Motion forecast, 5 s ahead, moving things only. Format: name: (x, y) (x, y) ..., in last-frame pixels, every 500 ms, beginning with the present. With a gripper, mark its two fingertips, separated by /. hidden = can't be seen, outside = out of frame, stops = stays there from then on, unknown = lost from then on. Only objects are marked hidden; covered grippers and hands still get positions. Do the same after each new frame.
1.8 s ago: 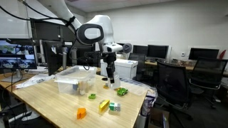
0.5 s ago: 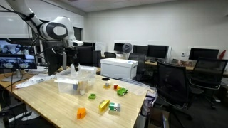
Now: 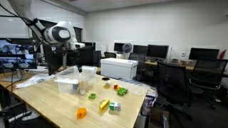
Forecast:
white toy block: (77, 74) (84, 84) (85, 84) stops
green and checkered toy block: (115, 107) (115, 107) (115, 107) (115, 107) (115, 107) (115, 107) (115, 107) (115, 107) (116, 107) (117, 92) (112, 75)
small yellow-orange toy block: (80, 85) (73, 89) stops
gripper: (81, 72)/(77, 70) (83, 71)/(79, 69) (88, 65)/(85, 63) (99, 67)/(98, 63) (110, 86)/(109, 81) (111, 101)/(111, 94) (115, 111)/(114, 105) (117, 112)/(116, 107) (117, 111)/(117, 108) (119, 95)/(119, 93) (116, 73)/(116, 72)

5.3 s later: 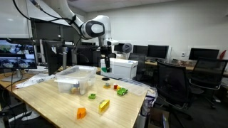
green and checkered toy block: (106, 70) (91, 71) (85, 70) (80, 74) (76, 78) (72, 87) (69, 89) stops
gripper: (108, 72)/(108, 71) (93, 73)/(92, 73) (89, 72)/(88, 71) (82, 75)/(80, 75) (82, 76)/(77, 76) (83, 72)/(78, 72) (90, 64)/(87, 63) (105, 75)/(104, 71) (102, 92)/(101, 88) (102, 102)/(102, 97) (104, 103)/(102, 98)

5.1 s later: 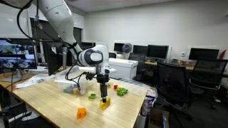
curved yellow toy block: (105, 103) (105, 103) (105, 103) (105, 99) (109, 91) (104, 79) (92, 86) (82, 98) (82, 101) stops
small lime green toy block: (92, 96) (92, 96) (92, 96) (92, 96) (92, 96) (92, 96) (100, 98) (113, 101) (127, 104) stops
small yellow-orange toy block: (76, 91) (76, 91) (76, 91) (76, 91) (76, 91) (76, 91) (74, 90) (71, 90) stops
gripper: (104, 102)/(103, 98) (107, 100)/(105, 95) (104, 105)/(102, 100) (103, 103)/(102, 101) (107, 96)/(106, 94) (106, 79)/(105, 77) (85, 76)/(83, 75) (77, 68)/(75, 67) (85, 75)/(83, 73) (89, 88)/(87, 84) (84, 97)/(81, 92)

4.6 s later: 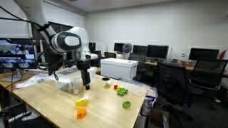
curved yellow toy block: (82, 102) (82, 102) (82, 102) (82, 102) (82, 102) (82, 102) (82, 100) (87, 93) (87, 80) (86, 66) (79, 64)
gripper: (88, 89)/(85, 86) (84, 99)/(80, 94) (81, 99)/(76, 95) (81, 100)/(76, 96) (85, 102)/(80, 98) (87, 101)/(82, 98) (87, 102)/(84, 99) (91, 97)/(89, 94) (96, 81)/(94, 79) (94, 67)/(92, 65) (82, 60)/(79, 59)

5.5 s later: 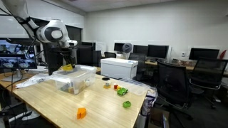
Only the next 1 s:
curved yellow toy block: (68, 68) (73, 71) (78, 81)
gripper: (74, 68)/(71, 67) (79, 72)/(76, 71) (82, 72)/(77, 71)

